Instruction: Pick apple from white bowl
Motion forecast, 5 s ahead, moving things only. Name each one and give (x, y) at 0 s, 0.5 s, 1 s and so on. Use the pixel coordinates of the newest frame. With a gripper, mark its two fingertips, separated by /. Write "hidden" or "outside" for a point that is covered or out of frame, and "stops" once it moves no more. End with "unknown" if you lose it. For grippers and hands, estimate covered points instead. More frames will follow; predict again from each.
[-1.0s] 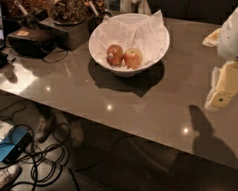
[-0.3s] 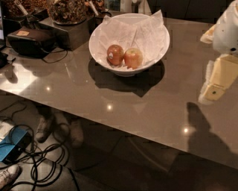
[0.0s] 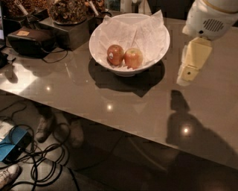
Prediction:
robot gripper with yellow fingers: (182, 83)/(184, 31) (177, 79)/(179, 27) (160, 67)/(164, 18) (152, 61)/(157, 15) (144, 56)/(151, 12) (136, 55)/(144, 15) (133, 56)/(140, 18) (130, 57)/(138, 21) (129, 58)/(136, 23) (128, 59)/(136, 25) (129, 62)/(135, 29)

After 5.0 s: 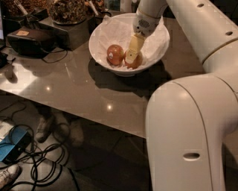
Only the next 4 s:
red-yellow apple: (133, 58) (133, 58) (133, 58) (132, 59) (132, 59) (132, 56) (132, 48) (128, 43) (122, 42)
robot gripper with yellow fingers: (129, 62)/(135, 29) (128, 66)/(134, 35) (128, 67)/(133, 40) (128, 68)/(133, 45) (128, 69)/(132, 50) (127, 65)/(131, 46) (128, 59)/(133, 39) (124, 57)/(129, 33) (120, 57)/(125, 30)

